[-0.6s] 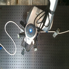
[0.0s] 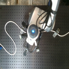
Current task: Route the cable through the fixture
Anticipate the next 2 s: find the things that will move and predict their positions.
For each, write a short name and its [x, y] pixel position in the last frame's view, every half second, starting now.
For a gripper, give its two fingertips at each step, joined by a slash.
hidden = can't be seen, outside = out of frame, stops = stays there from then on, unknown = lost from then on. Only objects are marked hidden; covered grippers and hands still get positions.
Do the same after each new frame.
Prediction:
robot's right gripper: [34, 33]/[35, 32] [37, 34]/[37, 33] [38, 32]/[38, 31] [37, 29]/[38, 28] [36, 27]/[36, 27]

